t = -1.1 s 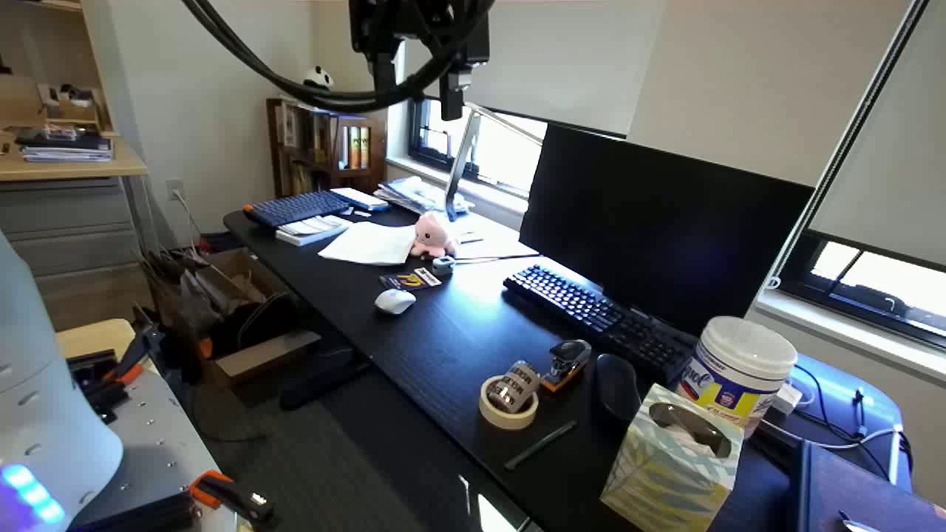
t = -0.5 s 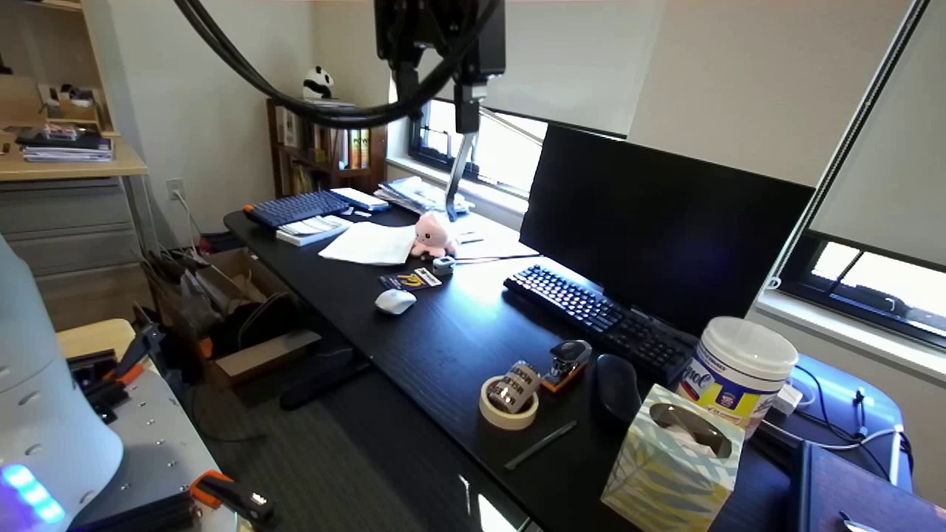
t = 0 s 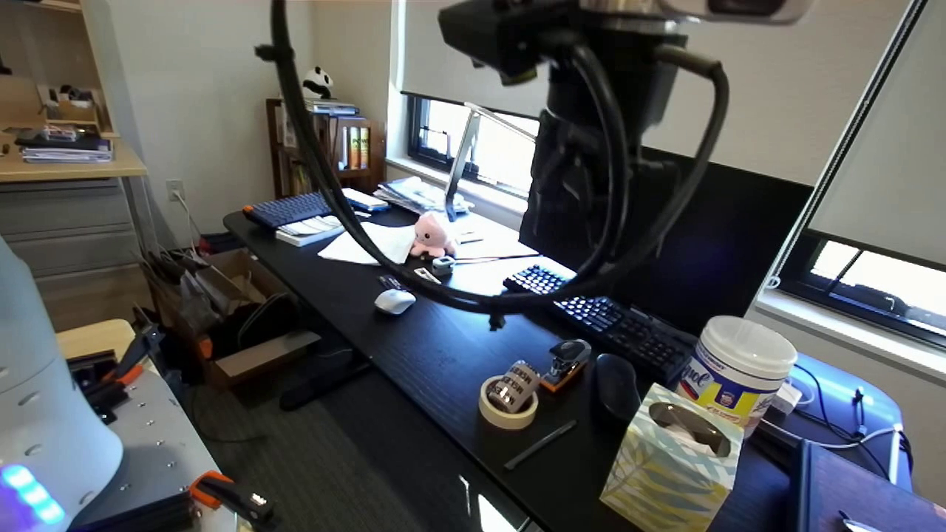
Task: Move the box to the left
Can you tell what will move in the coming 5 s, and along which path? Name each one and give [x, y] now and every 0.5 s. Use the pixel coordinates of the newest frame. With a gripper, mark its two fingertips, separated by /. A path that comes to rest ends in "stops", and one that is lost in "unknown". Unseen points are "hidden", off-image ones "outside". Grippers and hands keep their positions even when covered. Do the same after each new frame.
yellow patterned tissue box: [673, 463] [673, 463] [673, 463] [673, 463] [673, 463] [676, 463] [695, 430] [696, 358] [628, 299] [561, 239] [509, 203]
gripper: [591, 289]/[547, 235] [628, 330]/[606, 275] [617, 341]/[610, 290] [624, 421]/[635, 377] [679, 464]/[687, 417] [674, 480]/[680, 445] [713, 466]/[713, 453] [715, 386]/[713, 382] [582, 255]/[581, 252] [577, 250]/[575, 248] [506, 186]/[504, 185]

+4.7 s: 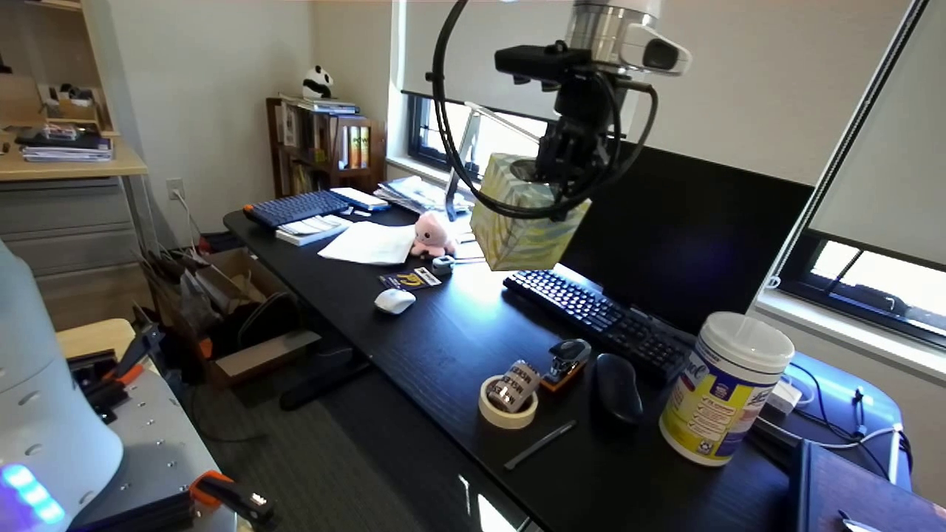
yellow patterned tissue box: [529, 211] [491, 196] [454, 180] [416, 180] [378, 179] [356, 191] [346, 214] [350, 224] [353, 229] stops
gripper: [558, 222]/[556, 221] [479, 173]/[476, 173] [487, 178]/[485, 178] [416, 162]/[413, 162] [403, 167]/[400, 167] [384, 181]/[382, 181] [372, 205]/[370, 205] [370, 216]/[368, 216] [377, 210]/[368, 211] [386, 163]/[365, 165] [394, 115]/[366, 121]

